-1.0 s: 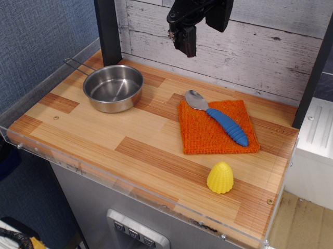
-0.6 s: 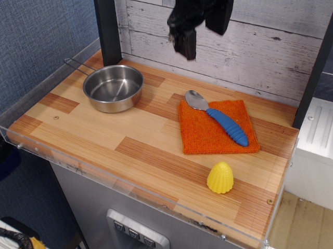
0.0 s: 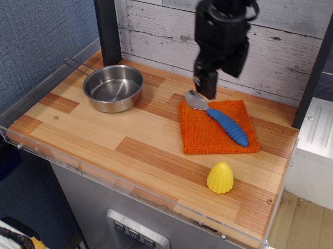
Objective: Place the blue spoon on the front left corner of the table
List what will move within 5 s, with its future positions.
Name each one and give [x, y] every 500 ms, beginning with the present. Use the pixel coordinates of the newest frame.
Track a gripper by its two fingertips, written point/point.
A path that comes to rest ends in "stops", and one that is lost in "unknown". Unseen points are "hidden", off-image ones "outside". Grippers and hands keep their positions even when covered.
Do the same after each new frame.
blue-handled spoon: [217, 118] [217, 118] [217, 118] [218, 118] [218, 118] [218, 104] [218, 82] [165, 77] [102, 89] [76, 117] [73, 129]
black robot gripper: [210, 98]/[234, 76] [216, 118]/[241, 100] [212, 129]/[238, 115] [218, 128]/[233, 119] [219, 128]/[233, 120] [219, 115]/[233, 106] [220, 93]/[234, 84] [167, 89]/[183, 79] [105, 101]/[120, 91] [78, 125]/[93, 114] [75, 140]/[88, 129]

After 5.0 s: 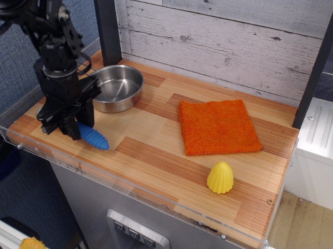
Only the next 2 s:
black robot gripper: [75, 140]/[88, 129] [76, 142]/[88, 131] [69, 149]/[91, 128] [81, 124]/[106, 102] [114, 94]/[142, 71]

